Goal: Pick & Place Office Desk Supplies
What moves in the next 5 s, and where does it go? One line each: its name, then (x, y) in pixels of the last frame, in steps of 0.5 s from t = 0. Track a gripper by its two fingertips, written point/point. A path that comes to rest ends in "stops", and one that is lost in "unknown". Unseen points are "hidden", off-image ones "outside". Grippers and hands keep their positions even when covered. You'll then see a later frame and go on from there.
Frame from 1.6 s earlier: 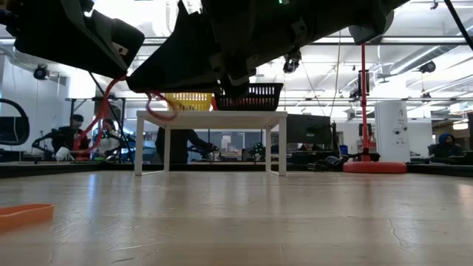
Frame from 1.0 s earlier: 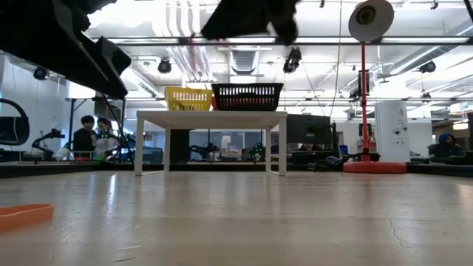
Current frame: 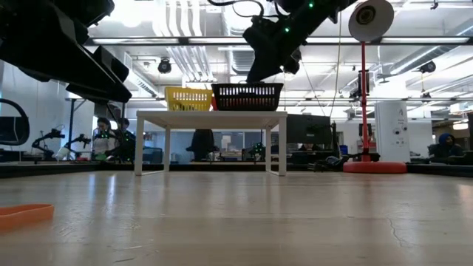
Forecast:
orange rubber band: (22, 216) (22, 216) (22, 216) (22, 216) (22, 215) (24, 213) (127, 43) hidden (149, 75) (183, 84) (217, 93)
robot's left gripper: (127, 98)/(110, 88) (127, 99)/(110, 89) (116, 97)/(95, 86) (42, 158)/outside (59, 191)/outside (46, 217)/(35, 218) (155, 54)/(154, 54) (171, 50)/(170, 50) (169, 56)/(168, 56) (152, 104)/(145, 96) (140, 127)/(135, 119)
robot's right gripper: (247, 82)/(247, 83) (245, 57)/(252, 61) (207, 38)/(213, 47) (173, 111)/(183, 114) (173, 89)/(180, 92) (184, 69)/(191, 75) (164, 109)/(179, 115) (143, 73)/(173, 85) (147, 65)/(156, 69) (208, 95)/(208, 96) (221, 56)/(221, 56)

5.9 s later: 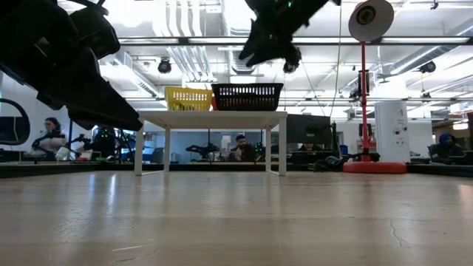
robot's left gripper: (139, 127)/(135, 119) (139, 127)/(135, 118) (137, 112)/(129, 96) (124, 64)/(113, 40) (124, 64)/(114, 40) (117, 90)/(106, 72) (126, 106)/(122, 96) (131, 104)/(128, 94) (131, 104)/(128, 94) (130, 104)/(128, 94) (134, 105)/(132, 95)
robot's right gripper: (239, 60)/(245, 66) (245, 35)/(248, 43) (110, 109)/(124, 118) outside outside outside outside (246, 76)/(246, 76) (261, 65)/(266, 69) (329, 36)/(325, 47) (379, 23)/(373, 31)

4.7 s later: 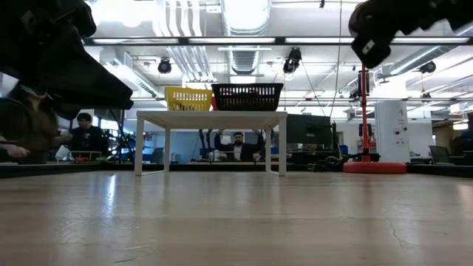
robot's left gripper: (131, 104)/(129, 94) (135, 106)/(134, 96) (135, 106)/(134, 96) (141, 101)/(141, 92) (129, 83)/(129, 82) (126, 74)/(126, 73) (125, 85)/(124, 84) (126, 74)/(126, 74) (123, 70)/(123, 70) stops
robot's right gripper: (357, 13)/(348, 27) (385, 30)/(382, 33) (391, 48)/(391, 48) (379, 69)/(379, 70) (379, 73)/(379, 73) (379, 73)/(378, 73) (379, 73)/(378, 73) (378, 76)/(378, 76) stops

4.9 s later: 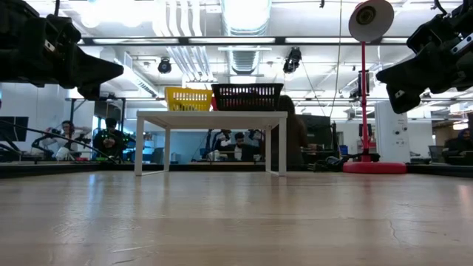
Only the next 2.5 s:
robot's right gripper: (378, 77)/(378, 77) (385, 60)/(385, 60) (389, 53)/(389, 53) (387, 56)/(387, 56) stops

